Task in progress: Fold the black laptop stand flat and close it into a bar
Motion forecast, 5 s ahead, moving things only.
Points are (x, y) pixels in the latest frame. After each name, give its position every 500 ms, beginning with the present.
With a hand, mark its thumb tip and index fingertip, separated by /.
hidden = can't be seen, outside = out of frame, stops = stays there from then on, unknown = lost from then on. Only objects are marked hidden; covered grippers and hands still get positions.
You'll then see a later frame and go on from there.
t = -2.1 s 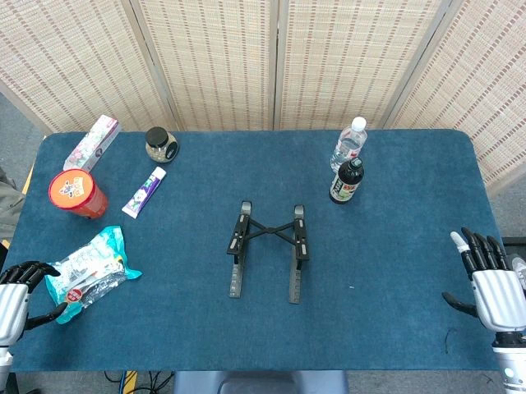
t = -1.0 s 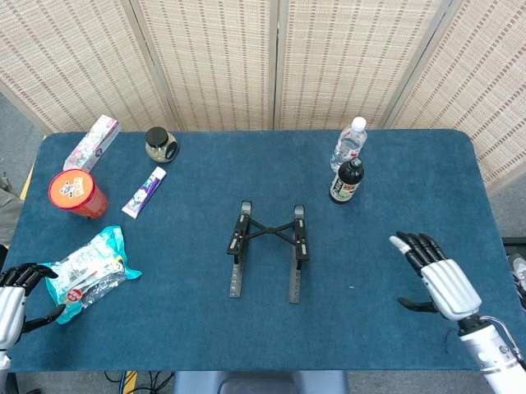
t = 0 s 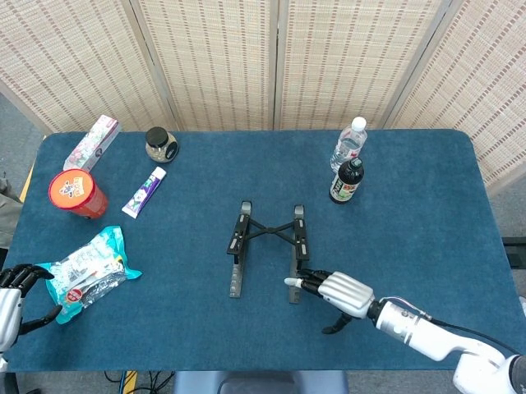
black laptop stand: (268, 248) (268, 246) (270, 239) (271, 232) stops
left robot hand: (61, 306)/(53, 277) (57, 308)/(48, 279) stops
right robot hand: (322, 331)/(285, 281) (297, 302)/(263, 251) (285, 266)/(259, 211) (282, 243)/(263, 186) (290, 252)/(270, 194) (301, 265)/(278, 209) (307, 267)/(283, 216) (306, 262)/(285, 211) (302, 258)/(283, 208) (307, 262)/(286, 210) (288, 273)/(259, 216)

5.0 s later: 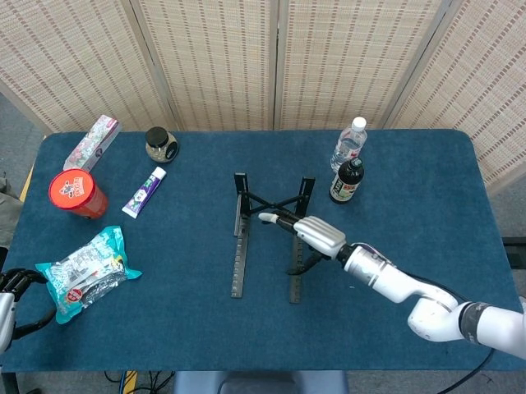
black laptop stand: (271, 231) (271, 231) (271, 231) (271, 230) (270, 229) (270, 230) (270, 230) (270, 230) (270, 235) (268, 246) (267, 250)
left robot hand: (55, 309)/(46, 282) (51, 313)/(43, 285) (48, 316)/(39, 287) (47, 316)/(37, 287) (42, 317)/(33, 288) (46, 315)/(37, 286) (55, 313)/(47, 284) (58, 313)/(50, 284) (59, 312)/(51, 283) (68, 301)/(63, 271) (91, 274)/(92, 245)
right robot hand: (288, 273)/(259, 216) (250, 268)/(221, 212) (234, 262)/(207, 210) (234, 258)/(211, 209) (232, 252)/(211, 201) (246, 255)/(222, 199) (300, 236)/(283, 171) (315, 225)/(308, 161) (311, 236)/(302, 173) (316, 258)/(298, 195) (333, 266)/(308, 205)

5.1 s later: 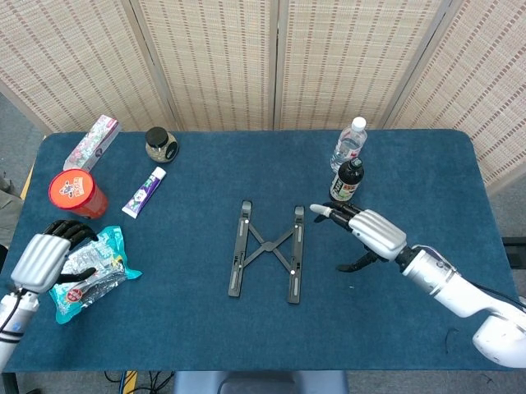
black laptop stand: (267, 251) (267, 251) (267, 251) (267, 251) (258, 249) (252, 248) stops
left robot hand: (95, 269)/(98, 240) (152, 243)/(161, 214) (185, 238)/(196, 209) (175, 234)/(185, 204) (165, 232)/(175, 203) (168, 231)/(178, 202) (190, 235)/(203, 204) (207, 239)/(223, 202) (211, 240)/(227, 200) (213, 243)/(228, 202) (215, 245)/(228, 204)
right robot hand: (336, 268)/(311, 207) (344, 273)/(309, 229) (332, 273)/(294, 238) (308, 259)/(274, 229) (290, 253)/(256, 222) (295, 257)/(258, 227) (297, 265)/(259, 235) (289, 269)/(253, 239) (285, 269)/(250, 238) stops

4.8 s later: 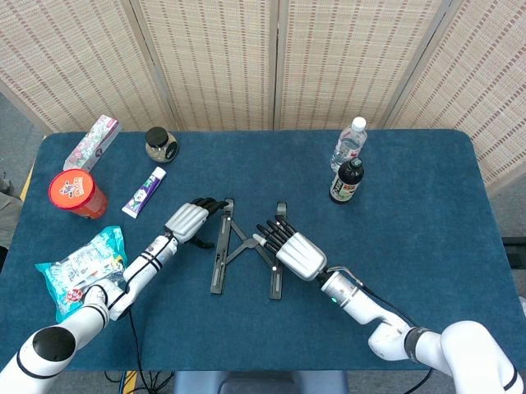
left robot hand: (215, 245)/(228, 204) (215, 246)/(228, 205) (215, 247)/(229, 206) (215, 248)/(230, 208) (218, 252)/(234, 212) (221, 255)/(238, 218) (219, 257)/(235, 218) (193, 240)/(205, 200) (166, 232)/(173, 189) (154, 229)/(156, 185) (147, 228)/(148, 185)
right robot hand: (284, 268)/(253, 236) (283, 266)/(250, 234) (279, 264)/(243, 232) (276, 262)/(239, 230) (272, 262)/(233, 230) (268, 261)/(226, 232) (265, 261)/(223, 233) (267, 263)/(225, 240) (265, 270)/(220, 257) (267, 282)/(219, 271) (269, 288)/(217, 277)

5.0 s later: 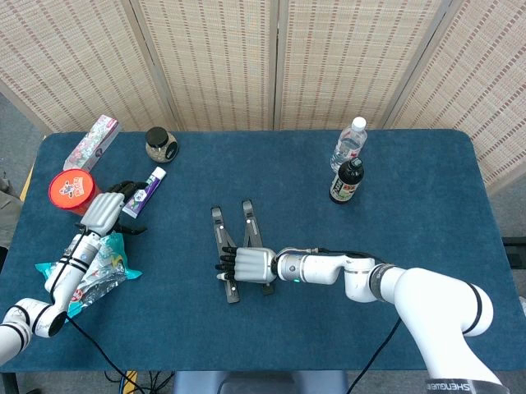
left robot hand: (147, 228)/(148, 185) (145, 229)/(145, 186) (145, 230)/(146, 187) (146, 231)/(148, 189) (145, 231)/(147, 189) (143, 232)/(145, 189) (144, 233)/(145, 191) (144, 232)/(145, 190) (140, 233)/(142, 188) (120, 242)/(120, 197) (80, 268)/(70, 221)
right robot hand: (269, 288)/(217, 277) (265, 288)/(214, 278) (265, 287)/(215, 277) (265, 287)/(218, 276) (265, 287)/(216, 278) (260, 286)/(212, 278) (256, 284)/(209, 275) (252, 279)/(206, 270) (268, 258)/(225, 241) (346, 246)/(319, 201) (421, 268)/(414, 213)

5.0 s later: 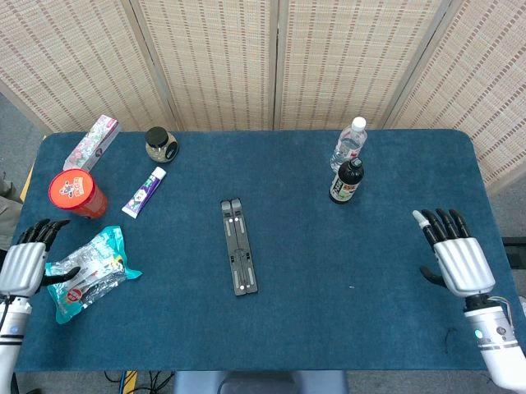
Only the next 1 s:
left robot hand: (80, 268)/(70, 221) (58, 297)/(41, 250) (66, 300)/(53, 253)
right robot hand: (421, 268)/(414, 213) (435, 289)/(432, 233) (441, 286)/(441, 231)

